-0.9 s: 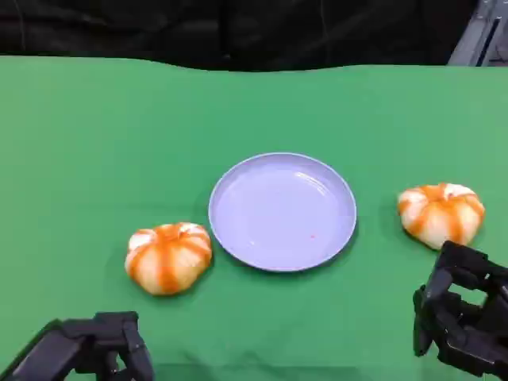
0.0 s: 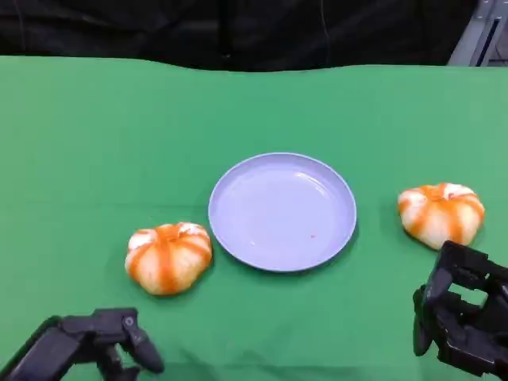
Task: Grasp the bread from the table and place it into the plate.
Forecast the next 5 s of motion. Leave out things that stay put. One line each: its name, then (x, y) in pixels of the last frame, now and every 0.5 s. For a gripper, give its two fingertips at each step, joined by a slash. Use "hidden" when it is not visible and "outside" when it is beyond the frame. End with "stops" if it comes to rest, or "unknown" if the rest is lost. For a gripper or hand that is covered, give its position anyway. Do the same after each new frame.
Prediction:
orange striped bread roll: (168, 259) (168, 259) (168, 259) (168, 259) (168, 259) (165, 248) (156, 221) (148, 193) (189, 166) (259, 195) (281, 190)
left gripper: (134, 373)/(160, 369) (147, 348)/(165, 256) (138, 299)/(143, 204) (166, 307)/(168, 218) (178, 305)/(179, 226) (168, 284)/(170, 216) (161, 257)/(159, 193) (154, 229)/(147, 170) (194, 205)/(187, 147) (250, 229)/(262, 176) (274, 222)/(289, 171)
right gripper: (419, 295)/(419, 352) (415, 296)/(416, 354) (412, 298)/(413, 356) (411, 297)/(411, 357) (410, 298)/(410, 360) (410, 301)/(409, 362) (408, 300)/(408, 362) (407, 300)/(406, 362) (407, 300)/(406, 362) (407, 302)/(406, 364) (403, 309)/(402, 370)

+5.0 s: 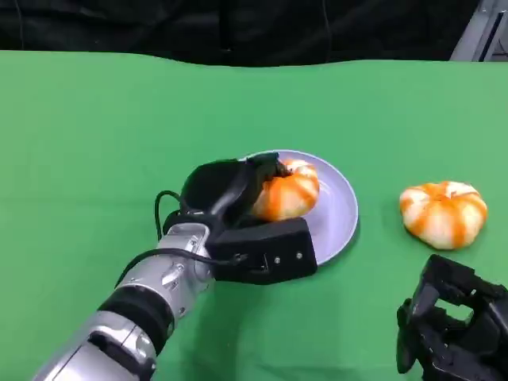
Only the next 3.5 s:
orange striped bread roll: (281, 190) (295, 164) (282, 165) (276, 166) stops
left gripper: (274, 222)/(289, 171) (292, 222)/(294, 148) (269, 229)/(272, 143) (227, 262)/(222, 193) (173, 313)/(152, 281) (129, 352)/(97, 351) (128, 347)/(100, 348) (128, 342)/(103, 346)
right gripper: (403, 309)/(402, 370) (402, 307)/(402, 368) (401, 307)/(401, 368) (402, 306)/(401, 366) (404, 303)/(403, 363) (405, 301)/(405, 360) (408, 300)/(408, 359) (410, 298)/(410, 357)

